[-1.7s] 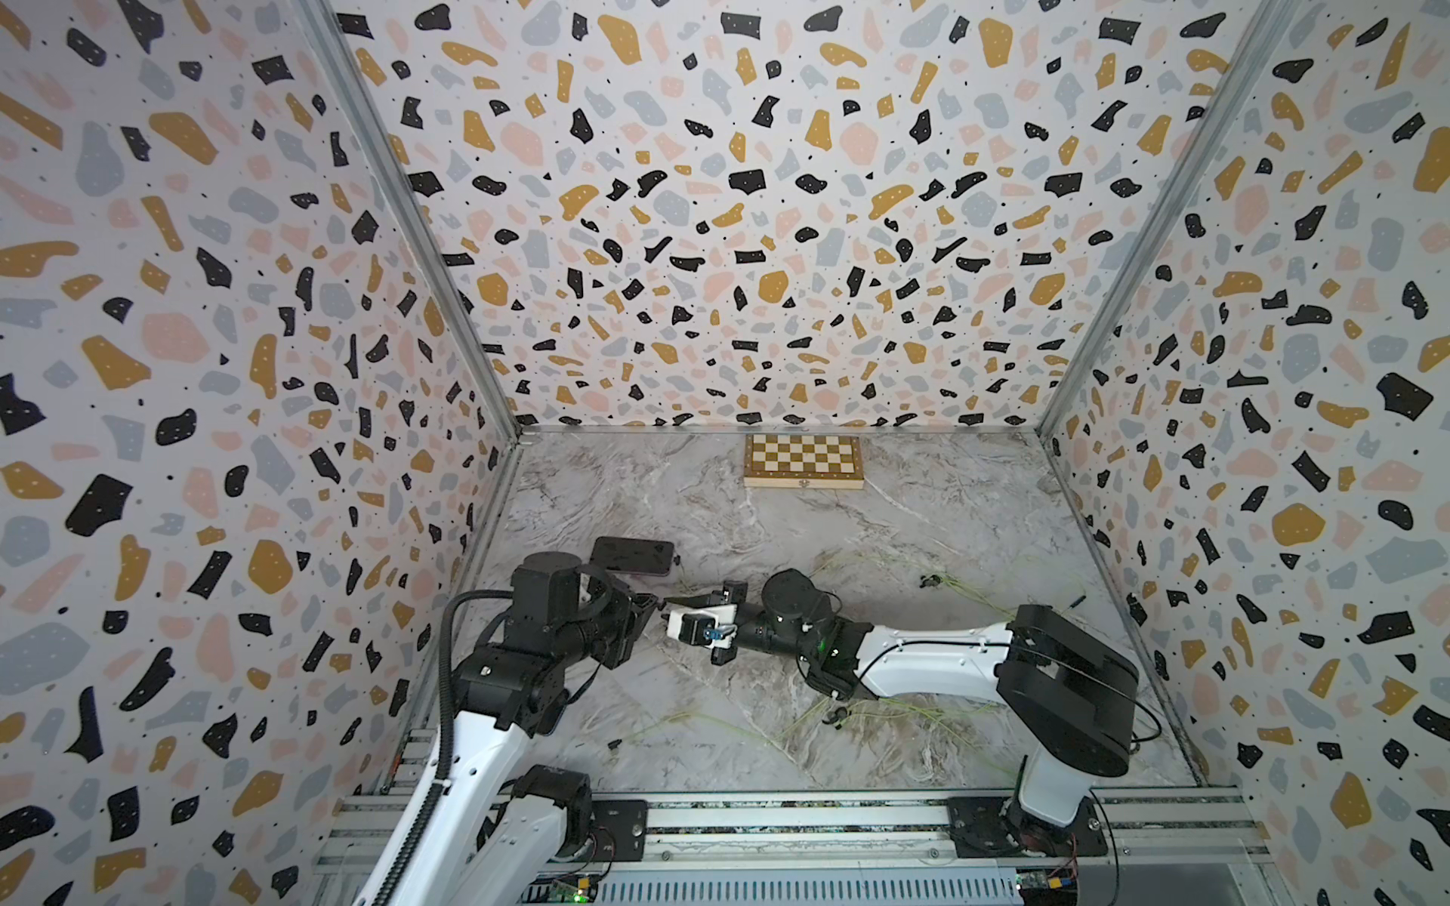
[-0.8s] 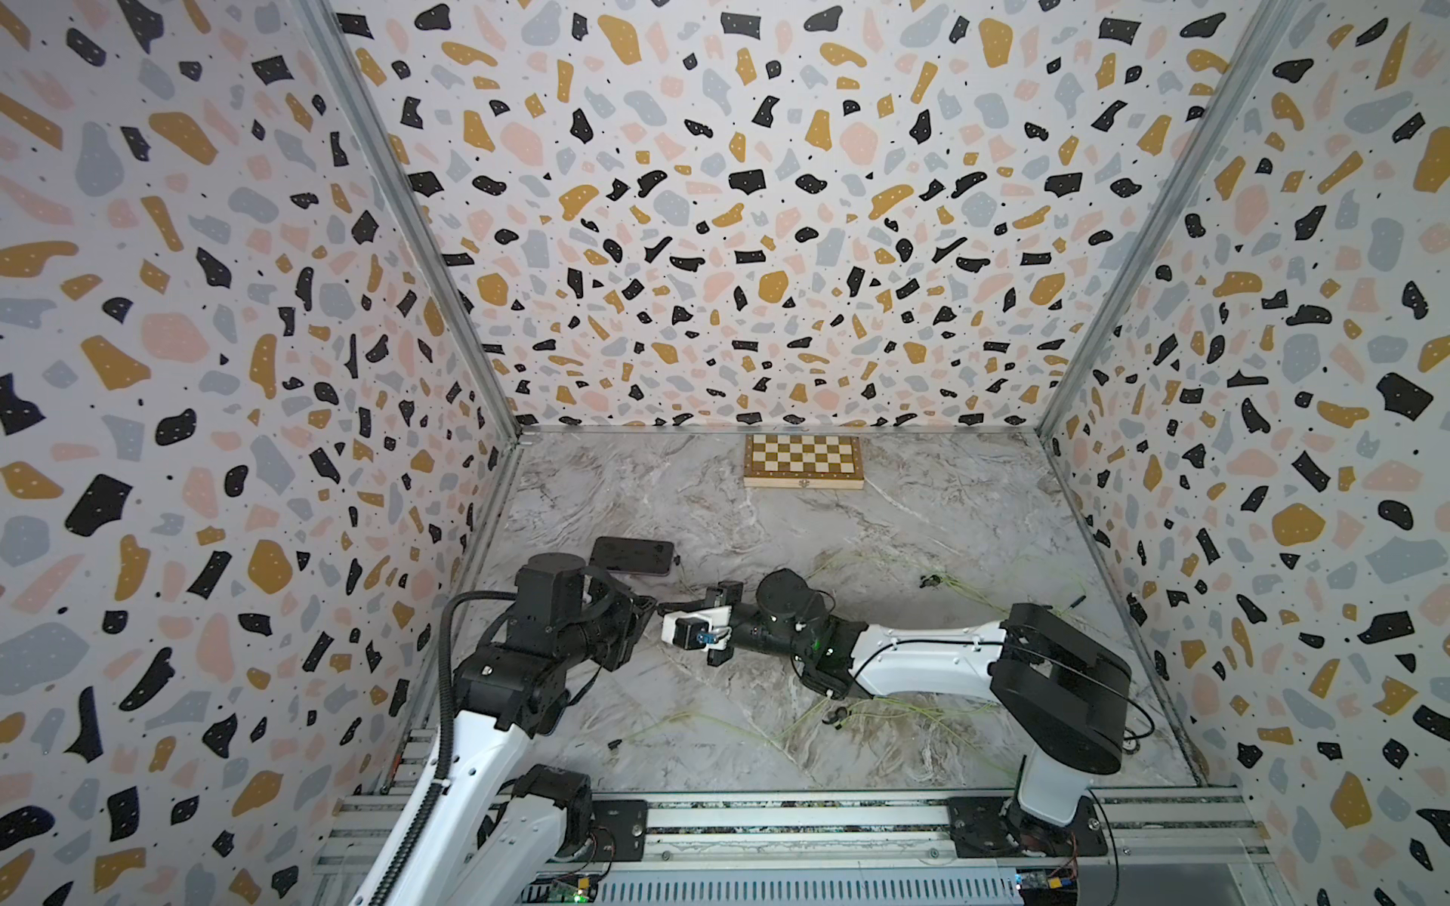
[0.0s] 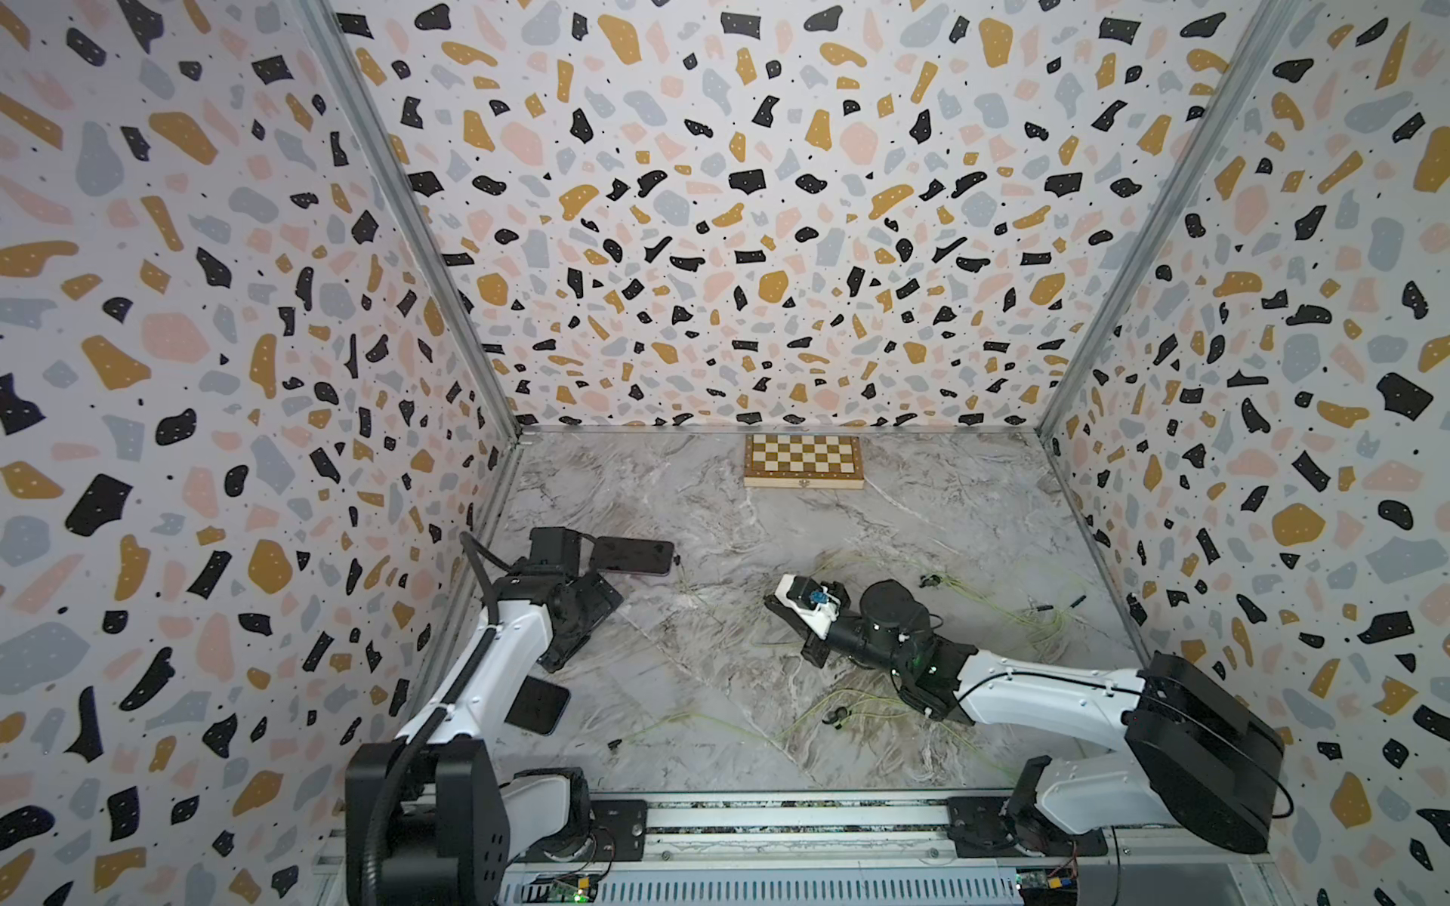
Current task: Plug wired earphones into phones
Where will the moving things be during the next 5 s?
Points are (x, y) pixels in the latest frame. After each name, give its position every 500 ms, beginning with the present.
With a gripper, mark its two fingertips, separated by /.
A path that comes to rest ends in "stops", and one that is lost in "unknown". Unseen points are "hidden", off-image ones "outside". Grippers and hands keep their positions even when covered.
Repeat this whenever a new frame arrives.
black smartphone: (548, 627) (548, 627) (551, 622) (555, 618) (568, 601) (595, 576) (628, 557) stops
green wired earphones: (872, 607) (877, 607) (879, 607) (879, 607) (875, 607) (857, 605) (827, 602) stops
left gripper: (616, 593)/(571, 648) (594, 590)/(548, 643) (579, 590)/(539, 636) (576, 591)/(542, 632) (579, 578)/(552, 619) (598, 556)/(580, 597) (628, 537)/(619, 578) stops
right gripper: (764, 596)/(766, 602) (778, 594)/(780, 601) (784, 593)/(786, 600) (785, 593)/(787, 600) (780, 589)/(782, 595) (746, 578)/(747, 585) (691, 566)/(691, 573) (680, 569)/(680, 576) (673, 571)/(673, 578) stops

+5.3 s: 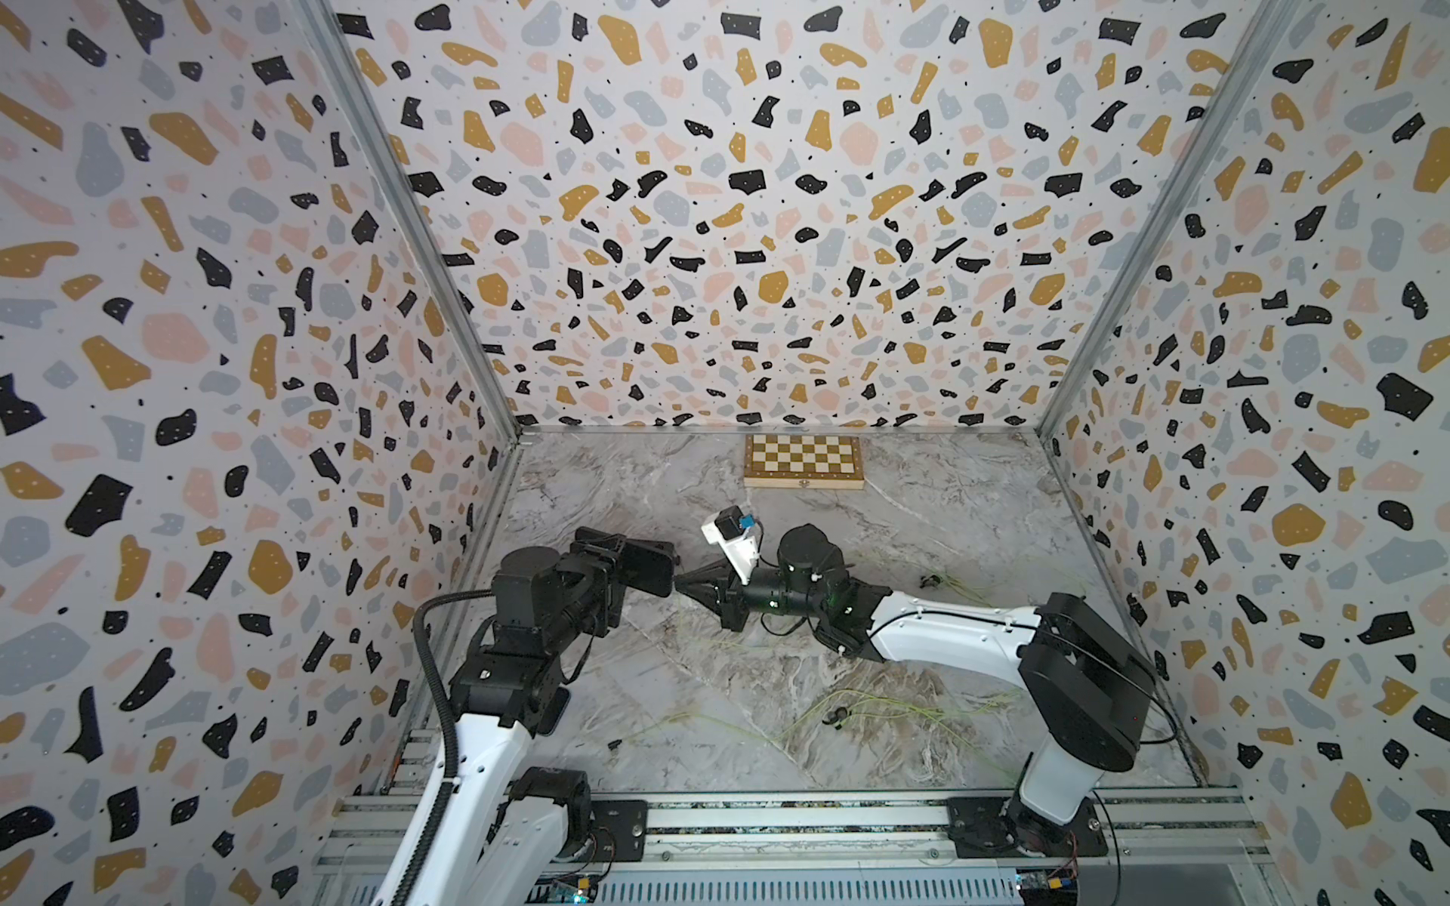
black smartphone: (628, 564) (628, 566) (616, 596) (600, 612) stops
left gripper: (625, 541)/(616, 584) (625, 544)/(616, 587) (619, 575)/(609, 616) (605, 593)/(596, 636) (601, 595)/(591, 642) (596, 597)/(583, 648) (607, 617)/(584, 662) (608, 640)/(583, 685) (620, 650)/(587, 705) (645, 671)/(607, 734) (673, 697)/(642, 744)
right gripper: (675, 578)/(675, 587) (677, 573)/(677, 591) (725, 569)/(734, 587) (793, 578)/(804, 600) (795, 599)/(809, 622) (771, 650)/(790, 671) (718, 720)/(739, 740) (710, 724)/(732, 747) (730, 723)/(747, 739) (758, 703)/(774, 721) (766, 704)/(782, 723)

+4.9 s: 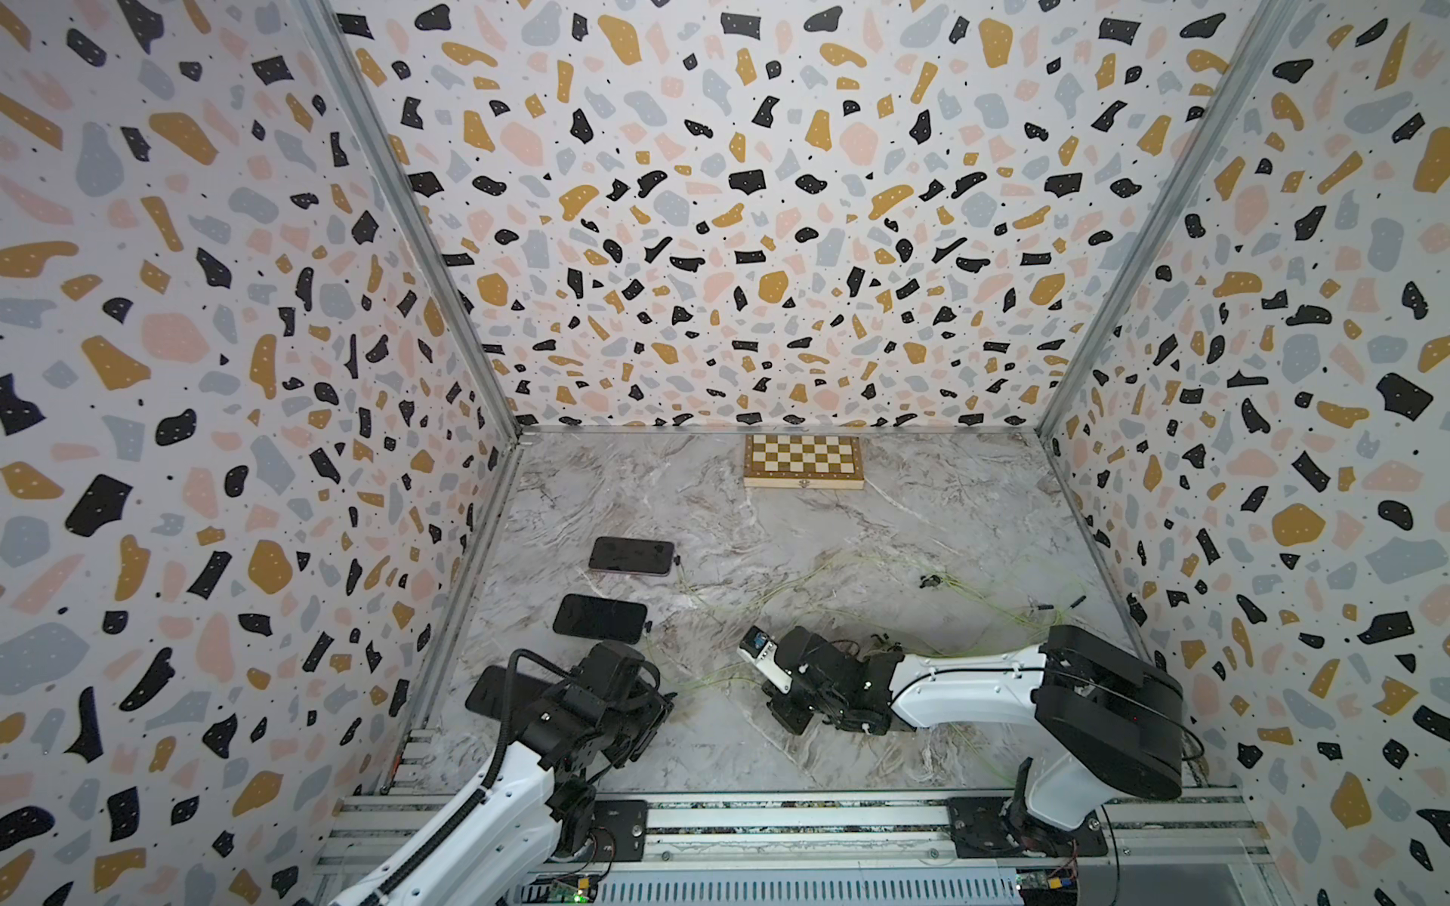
green wired earphones: (820, 702) (820, 702) (820, 702) (820, 702) (829, 694) (850, 686) (861, 682) stops
left gripper: (673, 698)/(641, 745) (671, 696)/(647, 735) (669, 695)/(654, 722) (666, 695)/(659, 709) (683, 648)/(677, 658) (724, 614)/(722, 620) (748, 596)/(748, 600) (750, 600)/(750, 607) (750, 600)/(750, 607) (750, 604)/(750, 609) (734, 588)/(740, 614)
right gripper: (766, 704)/(782, 723) (766, 704)/(782, 723) (764, 706)/(780, 724) (765, 705)/(781, 723) (756, 666)/(775, 687) (777, 611)/(785, 635) (775, 589)/(777, 612) (760, 600)/(764, 620) (755, 602)/(760, 615) stops

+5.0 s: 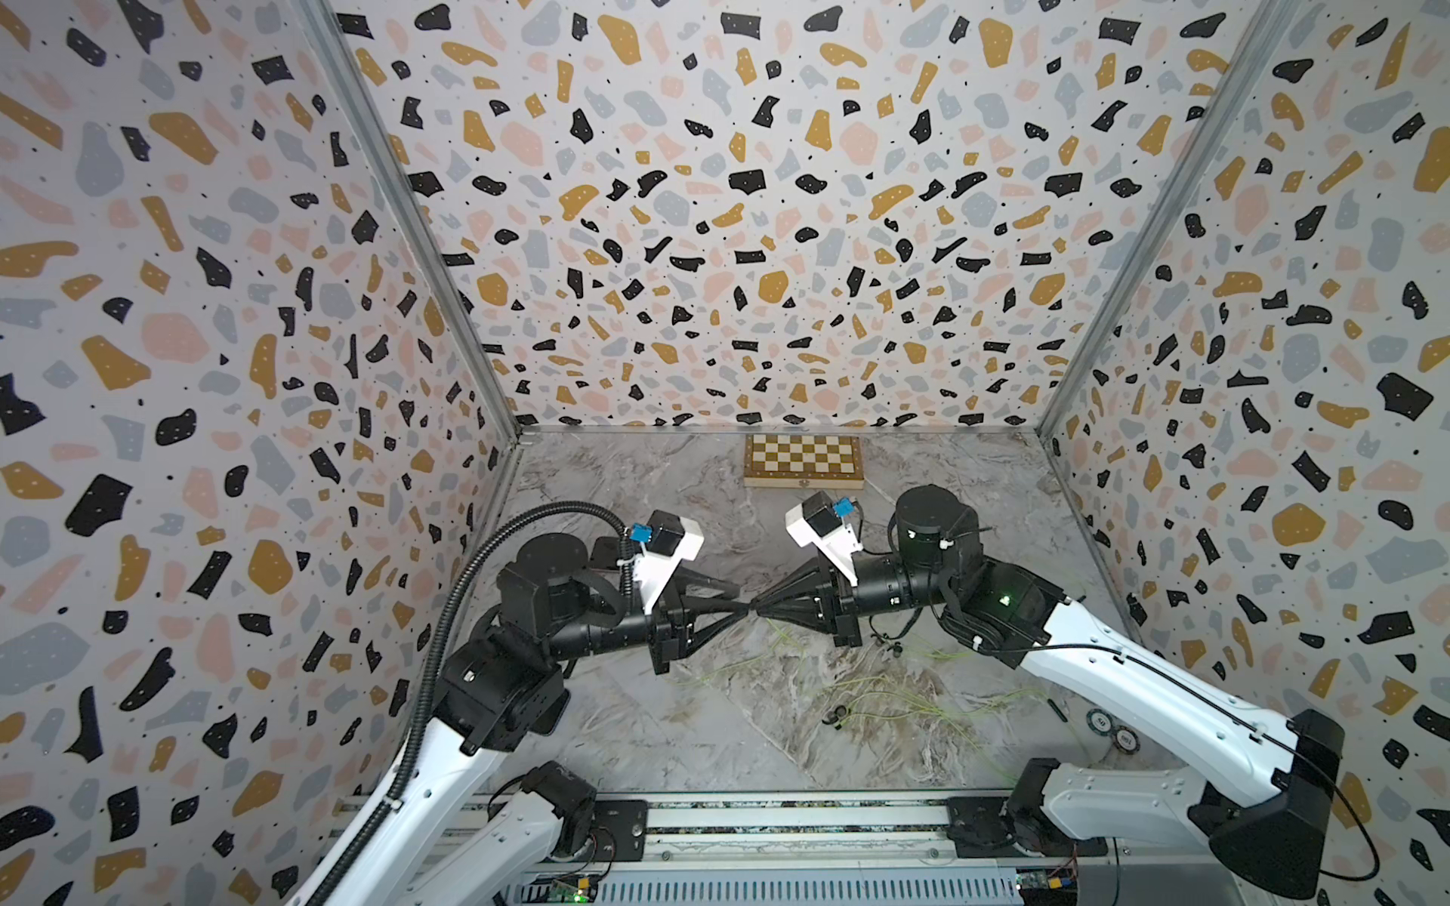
black smartphone: (519, 698) (519, 698) (519, 698) (519, 698) (519, 698) (519, 698) (530, 691) (546, 675) (570, 685) (582, 690) (586, 694)
left gripper: (739, 589)/(745, 614) (673, 582)/(668, 612) (566, 623)/(539, 679) (545, 641)/(518, 705) (537, 654)/(510, 715) (533, 667)/(512, 716) (537, 666)/(519, 711) (544, 652)/(528, 700) (565, 660)/(549, 710) (577, 666)/(560, 715) (584, 669)/(564, 717)
right gripper: (750, 602)/(754, 609) (793, 587)/(795, 593) (809, 607)/(811, 614) (811, 620)/(813, 626) (808, 626)/(810, 633) (805, 625)/(807, 632) (807, 625)/(809, 632) (782, 641)/(784, 648) (730, 654)/(732, 661) stops

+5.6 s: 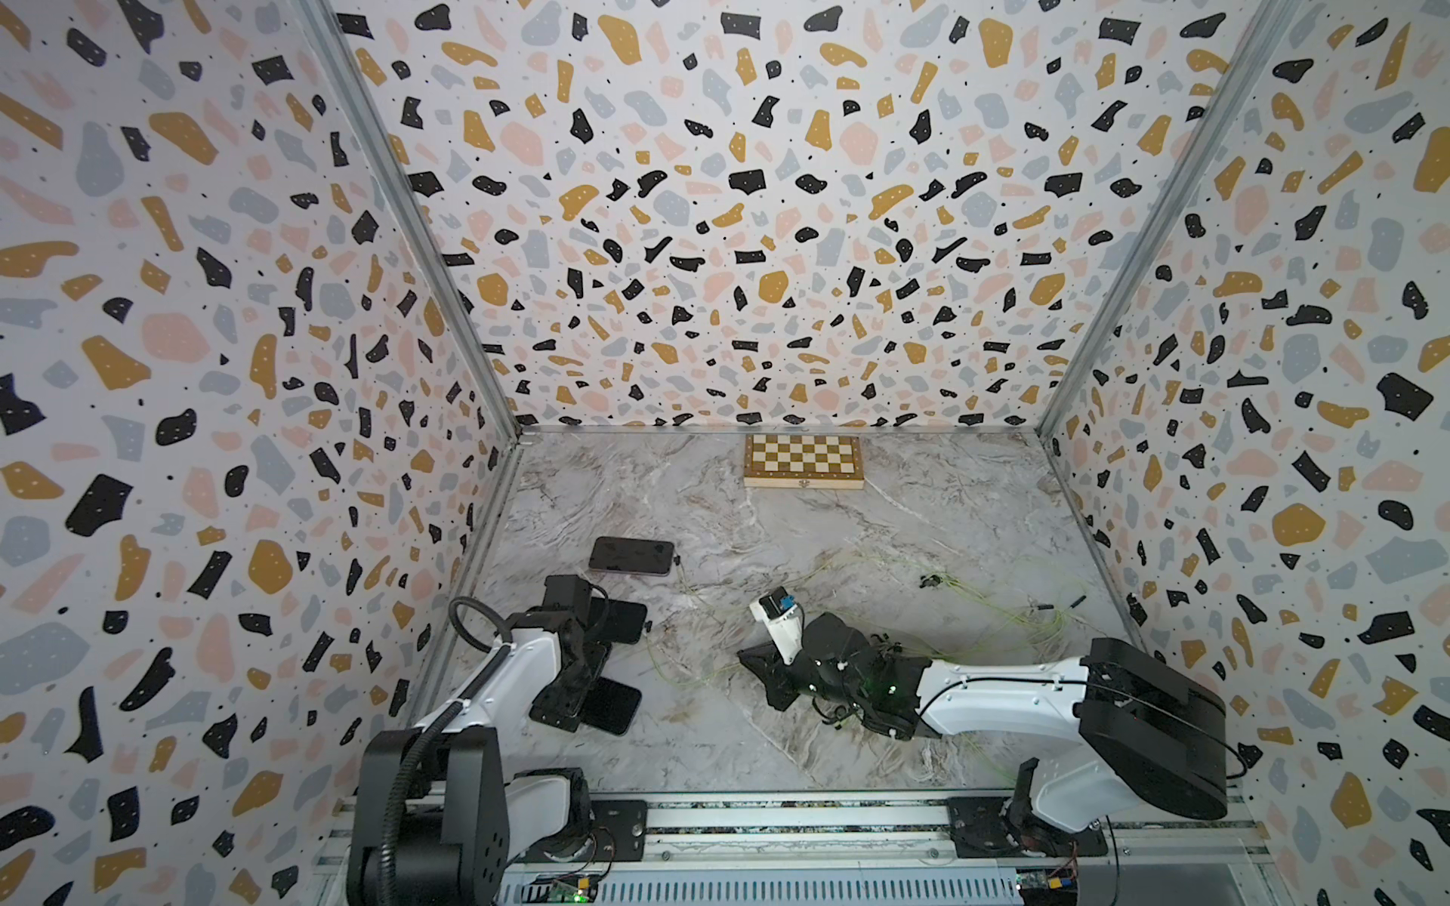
black smartphone: (591, 698) (592, 697) (599, 693) (614, 681) (626, 662) (628, 637) stops
green wired earphones: (845, 700) (848, 700) (849, 700) (846, 700) (841, 698) (827, 696) stops
left gripper: (591, 673)/(569, 720) (595, 672)/(572, 720) (603, 668)/(581, 716) (615, 658)/(598, 706) (622, 639)/(612, 687) (619, 613)/(616, 664) stops
right gripper: (736, 652)/(739, 659) (747, 650)/(749, 656) (750, 647)/(752, 654) (740, 644)/(742, 651) (729, 637)/(731, 644) (698, 633)/(700, 639) (686, 626)/(688, 633) stops

